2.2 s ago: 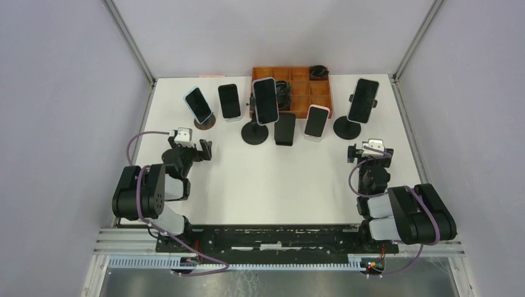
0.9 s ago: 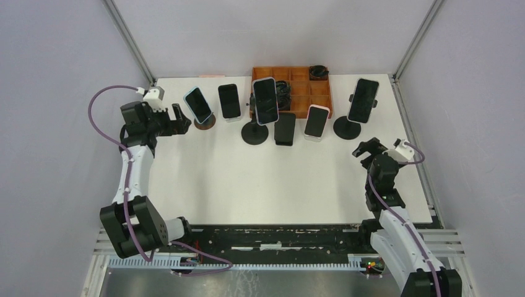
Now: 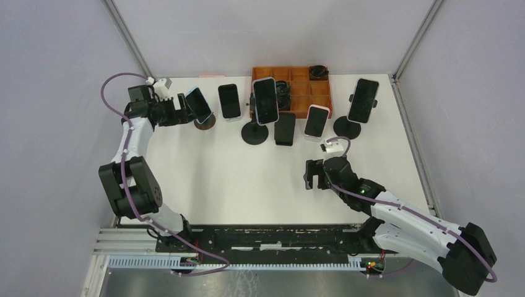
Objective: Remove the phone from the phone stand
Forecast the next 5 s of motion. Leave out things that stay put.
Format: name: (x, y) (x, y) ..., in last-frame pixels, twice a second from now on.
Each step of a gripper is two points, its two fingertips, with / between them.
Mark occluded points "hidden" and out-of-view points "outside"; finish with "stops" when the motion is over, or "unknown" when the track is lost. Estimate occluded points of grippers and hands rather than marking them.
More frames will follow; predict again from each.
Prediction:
phone in light blue case: (198, 105) (198, 105) (198, 103) (198, 101) (198, 105) (199, 108) (217, 132) (237, 165) (244, 176) (255, 187) (260, 194)
robot's left gripper: (178, 119)/(196, 117) (188, 115)/(202, 114) (200, 112)/(208, 112) (203, 110)/(210, 111) (202, 121)/(210, 124) (201, 116)/(209, 118) (222, 151)/(223, 158) (239, 175)/(236, 186) (242, 181)/(239, 192) (242, 162)/(241, 184) (215, 133)/(228, 148)
robot's right gripper: (305, 176)/(327, 172) (282, 189)/(298, 177) (276, 192)/(290, 178) (274, 192)/(288, 178) (273, 192)/(286, 178) (274, 191)/(286, 178) (255, 183)/(265, 165) (240, 179)/(244, 158) (239, 172)/(239, 169) (259, 178)/(259, 176) (258, 193)/(259, 193)

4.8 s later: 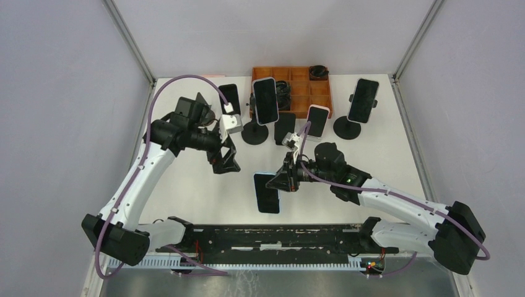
phone in light blue case: (267, 193) (252, 194) (238, 196) stops
stand with round wooden base: (204, 112) (204, 112) (204, 112) (204, 112) (204, 112) (207, 109) (211, 98) (212, 92) stops
robot's left gripper: (234, 147)/(240, 168) (206, 132)/(221, 144) (207, 140)/(221, 151) (192, 135)/(208, 139) (191, 117)/(201, 118) (197, 108)/(203, 108) (208, 96)/(208, 96) (201, 85)/(216, 89) (192, 94)/(208, 99) (216, 118)/(225, 121) (220, 108)/(228, 114)
robot's right gripper: (266, 185)/(267, 183) (248, 195)/(249, 194) (236, 187)/(237, 187) (239, 181)/(243, 180) (251, 175)/(264, 169) (272, 194)/(284, 187) (273, 195)/(285, 187) (273, 194)/(285, 186) (272, 193)/(285, 184) (270, 194)/(285, 183) (267, 193)/(281, 180)

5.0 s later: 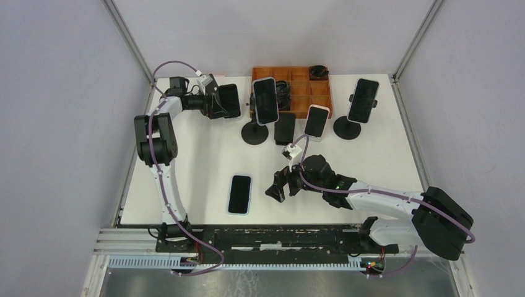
black phone: (229, 101) (229, 101) (230, 100) (228, 105) (222, 137) (232, 151) (234, 150) (234, 149) (238, 150) (254, 155) (249, 159)
silver-white phone stand: (231, 110) (231, 110) (231, 109) (229, 115) (222, 147) (232, 162) (234, 162) (236, 163) (241, 165) (257, 170) (251, 175)
robot's left gripper: (223, 108)/(230, 114) (232, 108)/(237, 114) (233, 109)/(234, 111) (230, 113)/(231, 115) (223, 148)/(224, 151) (234, 161)/(234, 165) (237, 162)/(237, 166) (236, 161)/(235, 165) (234, 150)/(235, 168) (231, 154)/(231, 177) (234, 146)/(235, 170)
robot's right gripper: (266, 192)/(280, 179) (266, 193)/(280, 180) (266, 193)/(279, 180) (266, 193)/(278, 180) (258, 183)/(268, 168) (245, 166)/(250, 152) (242, 166)/(243, 155) (236, 159)/(236, 157) (240, 157)/(241, 155) (260, 166)/(260, 164) (252, 168)/(250, 166)

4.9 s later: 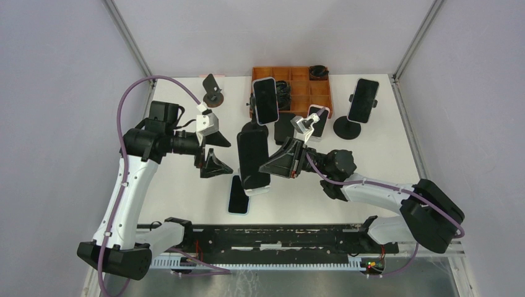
black phone: (253, 159) (242, 157) (237, 152) (238, 152) (242, 153) (252, 149) (276, 172) (282, 199) (268, 194) stops
silver-white phone stand: (256, 175) (243, 174) (237, 170) stops
robot's left gripper: (231, 146)/(233, 170) (238, 151)/(238, 172) (238, 164)/(237, 165) (238, 166)/(238, 167) (241, 171)/(241, 172) (241, 172)/(240, 172) (239, 174)/(239, 174) (240, 168)/(240, 168) stops
robot's right gripper: (258, 168)/(257, 167) (243, 167)/(241, 166) (240, 163)/(239, 161) (240, 161)/(240, 157) (239, 146)/(240, 141) (244, 140)/(244, 138) (271, 142)/(271, 141) (279, 189)/(281, 189) (264, 184)/(265, 184) stops

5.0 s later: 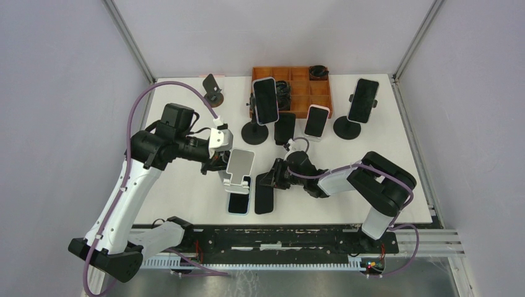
silver-white phone stand: (238, 171) (238, 171) (238, 171) (238, 171) (239, 174) (240, 178) (247, 179) (247, 179) (244, 182) (234, 168) (223, 144)
robot's left gripper: (240, 166)/(239, 166) (239, 166)/(239, 166) (239, 166)/(239, 166) (240, 165)/(240, 166) (240, 161)/(240, 162) (240, 148)/(238, 177) (235, 162)/(231, 189) (240, 160)/(238, 179) (239, 171)/(239, 171) (236, 161)/(236, 161) (219, 137)/(219, 137)
robot's right gripper: (261, 181)/(265, 182) (267, 174)/(282, 177) (269, 191)/(285, 188) (259, 178)/(262, 169) (244, 171)/(243, 164) (243, 172)/(243, 172) (254, 175)/(254, 175) (247, 174)/(247, 174) (245, 178)/(246, 174) (272, 180)/(283, 165) (290, 167)/(304, 157)

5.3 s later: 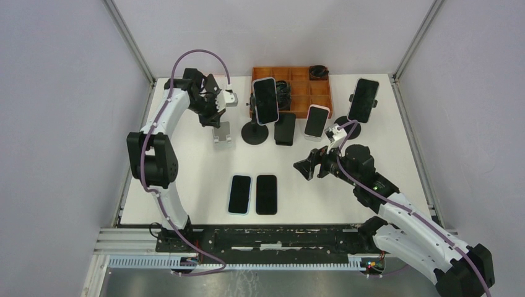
black phone: (285, 128) (285, 128) (285, 128) (285, 128) (285, 128) (283, 128) (282, 128) (284, 125) (285, 149) (282, 173) (275, 174)
black folding phone stand: (284, 135) (284, 135) (284, 135) (284, 135) (284, 135) (281, 135) (280, 135) (281, 135) (280, 161) (276, 187) (267, 189)
robot's left gripper: (220, 126)/(220, 126) (222, 118)/(222, 118) (220, 107)/(223, 126) (215, 87)/(223, 108) (217, 96)/(225, 116) (217, 100)/(224, 119) (217, 107)/(223, 126) (218, 114)/(222, 135) (224, 138)/(225, 160) (240, 152)/(238, 177) (251, 158)/(249, 183)
robot's right gripper: (295, 164)/(309, 156) (300, 162)/(318, 157) (295, 152)/(313, 147) (286, 137)/(303, 132) (279, 134)/(293, 130) (279, 133)/(284, 131) (278, 133)/(285, 131) (279, 133)/(282, 132) (279, 169)/(281, 168) (280, 191)/(280, 189) (265, 195)/(264, 192)

